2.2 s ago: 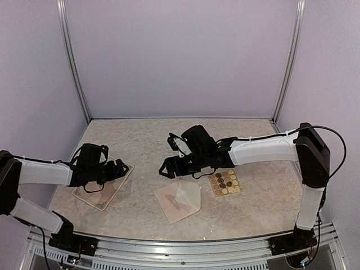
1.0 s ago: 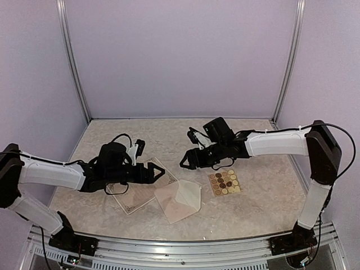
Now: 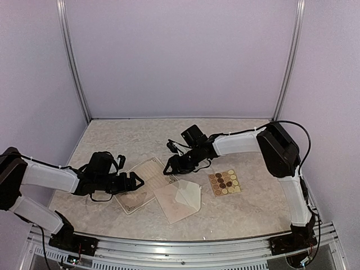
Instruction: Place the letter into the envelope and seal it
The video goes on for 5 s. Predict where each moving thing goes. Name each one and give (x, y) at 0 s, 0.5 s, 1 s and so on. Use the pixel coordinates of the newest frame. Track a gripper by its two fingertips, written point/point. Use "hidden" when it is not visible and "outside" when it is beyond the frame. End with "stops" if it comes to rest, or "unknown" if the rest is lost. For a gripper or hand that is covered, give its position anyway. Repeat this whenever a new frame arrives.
cream letter with decorative border: (145, 185) (145, 185) (146, 179) (151, 163) (160, 144) (164, 133) (159, 138) (152, 142) (143, 145) (146, 145) (153, 145)
robot's left gripper: (128, 186)/(143, 182) (129, 186)/(143, 182) (128, 186)/(142, 181) (111, 166)/(125, 159) (121, 158)/(128, 152) (136, 155)/(140, 150) (135, 148)/(135, 147) (137, 149)/(137, 149) (140, 150)/(140, 149) (141, 151)/(141, 151) (145, 151)/(145, 151)
robot's right gripper: (165, 173)/(173, 173) (164, 172)/(170, 172) (164, 172)/(164, 172) (167, 136)/(167, 136) (181, 128)/(181, 128) (188, 122)/(188, 122) (189, 122)/(189, 122) (176, 131)/(177, 127) (145, 153)/(148, 145) (169, 133)/(173, 125) (162, 147)/(163, 143)

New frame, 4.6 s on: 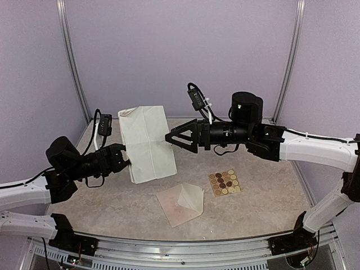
cream letter with decorative border: (148, 144) (155, 146) (160, 146) (162, 147) (162, 148) (160, 146) (167, 160) (165, 174) (162, 169) (161, 155) (159, 150)
robot's left gripper: (142, 149)/(142, 149) (147, 151)/(146, 153) (141, 141)/(138, 148) (142, 145)/(144, 146) (141, 148)/(141, 148) (127, 141)/(131, 140) (141, 143)/(149, 148) (161, 166)/(162, 167) (156, 161)/(156, 161) (151, 145)/(151, 145) (151, 142)/(151, 142)
robot's right gripper: (166, 138)/(172, 132) (161, 144)/(161, 144) (165, 146)/(165, 146) (164, 148)/(164, 148) (168, 159)/(168, 156) (173, 160)/(173, 160) (172, 162)/(172, 162) (172, 175)/(172, 175) (193, 152)/(199, 143) (174, 167)/(168, 154) (162, 169)/(160, 165)

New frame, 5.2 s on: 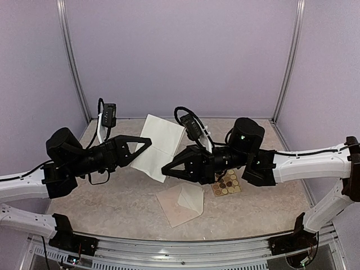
cream letter with decorative border: (157, 148) (156, 149) (152, 144) (151, 141) (151, 141) (172, 157) (195, 178) (200, 190) (200, 193) (203, 194) (206, 198)
robot's left gripper: (150, 140)/(150, 140) (148, 142)/(148, 142) (143, 141)/(143, 142) (142, 138)/(142, 138) (141, 140)/(141, 140) (142, 156)/(149, 153) (149, 199)/(159, 192) (158, 209)/(167, 202) (163, 210)/(170, 204) stops
robot's right gripper: (162, 171)/(162, 170) (162, 172)/(162, 172) (174, 170)/(176, 169) (163, 159)/(166, 154) (154, 151)/(154, 150) (172, 155)/(172, 155) (199, 182)/(199, 182) (203, 193)/(203, 193) (204, 198)/(204, 198) (207, 193)/(207, 193) (210, 201)/(210, 201)

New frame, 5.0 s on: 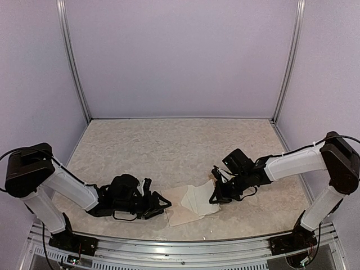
cream letter with decorative border: (206, 199) (202, 199) (195, 202) (192, 203) (190, 203) (189, 203) stops
robot's left gripper: (163, 210)/(171, 204) (166, 211)/(173, 205) (168, 211)/(175, 205) (167, 211)/(175, 205) (163, 207)/(172, 202) (165, 207)/(172, 203) (166, 207)/(173, 203) (167, 207)/(174, 203) (164, 199)/(172, 196) (173, 197)/(180, 194) (175, 201)/(182, 199)
robot's right gripper: (210, 201)/(210, 202) (205, 202)/(205, 202) (199, 206)/(199, 206) (192, 204)/(196, 205) (193, 198)/(205, 197) (188, 201)/(201, 200) (182, 204)/(194, 202) (177, 206)/(190, 204) (186, 191)/(203, 189) (198, 191)/(212, 191) (199, 193)/(212, 193)

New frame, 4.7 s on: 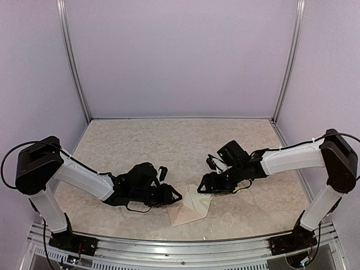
pale pink envelope: (186, 204) (186, 204) (184, 204) (181, 205) (180, 206) stops
robot's right gripper: (199, 190)/(212, 191) (197, 193)/(210, 194) (188, 200)/(198, 200) (178, 205)/(189, 205) (185, 193)/(196, 193) (227, 175)/(235, 175) (230, 180)/(235, 180) (229, 183)/(231, 183) stops

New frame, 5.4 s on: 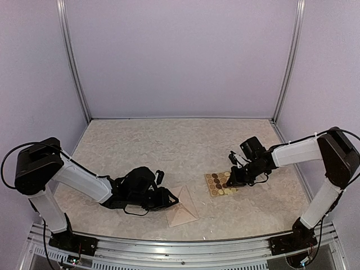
pale pink envelope: (178, 206) (178, 206) (178, 206) (178, 206) (179, 206) (172, 209) (155, 217) (148, 221) (148, 222) (157, 216) (163, 211)
sheet of round stickers: (221, 184) (212, 188) (205, 191) stops
robot's left gripper: (172, 203)/(178, 201) (171, 192)/(180, 190) (194, 182)/(200, 180) (186, 179)/(193, 178) (192, 185)/(199, 185) (179, 195)/(186, 196) (151, 203)/(158, 202) (143, 210)/(150, 209) (160, 222)/(167, 224) (172, 217)/(179, 218) (182, 195)/(190, 195)
robot's right gripper: (228, 184)/(228, 184) (218, 188)/(218, 188) (206, 191)/(206, 191) (209, 184)/(209, 184) (209, 188)/(209, 188) (209, 188)/(209, 188) (209, 188)/(209, 188) (207, 189)/(208, 189) (207, 189)/(207, 189) (208, 186)/(208, 186) (209, 180)/(210, 180)

